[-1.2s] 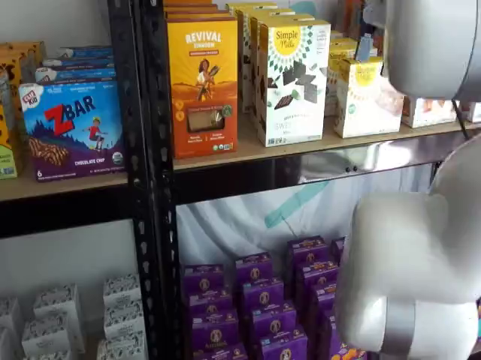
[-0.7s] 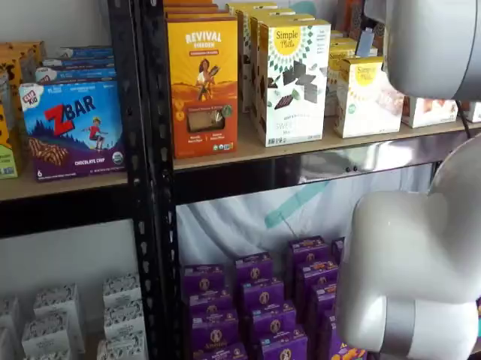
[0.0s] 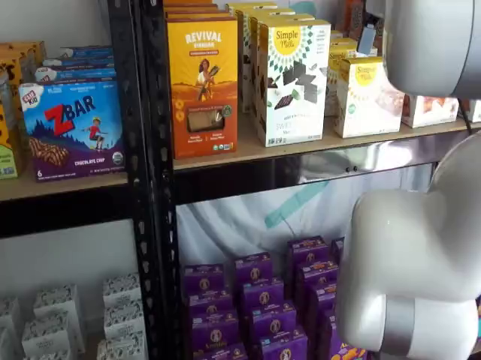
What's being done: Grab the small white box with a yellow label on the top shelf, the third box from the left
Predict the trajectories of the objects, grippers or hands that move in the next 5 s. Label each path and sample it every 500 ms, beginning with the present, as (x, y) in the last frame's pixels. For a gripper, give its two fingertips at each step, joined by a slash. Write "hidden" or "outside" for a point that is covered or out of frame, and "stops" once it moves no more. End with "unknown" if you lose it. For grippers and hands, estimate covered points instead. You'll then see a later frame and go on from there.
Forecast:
robot gripper: (364, 52)/(386, 69) (365, 51)/(387, 67) (360, 45)/(380, 66) (355, 46)/(374, 70) (353, 52)/(374, 76) (355, 56)/(375, 80) (357, 59)/(377, 84) (358, 60)/(379, 86) stops

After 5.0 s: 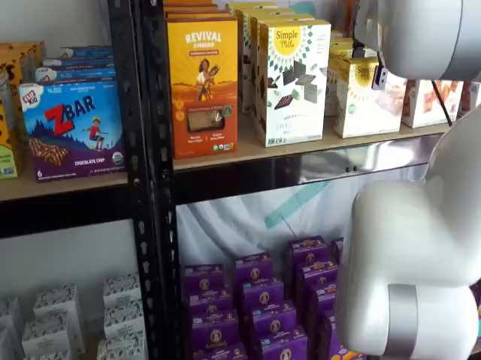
small white box with yellow label: (368, 97) (368, 97) (368, 97) (369, 97) (369, 97) (370, 97) (371, 97) (372, 97) (374, 96) (377, 96) (381, 97)
robot gripper: (358, 62)/(377, 89) (358, 64)/(377, 91) (361, 65)/(377, 91) (363, 67)/(378, 91) (364, 67)/(378, 90) (364, 67)/(377, 90) (366, 67)/(378, 90) (367, 67)/(378, 89) (369, 67)/(379, 89) (372, 66)/(382, 88) (375, 66)/(386, 88)

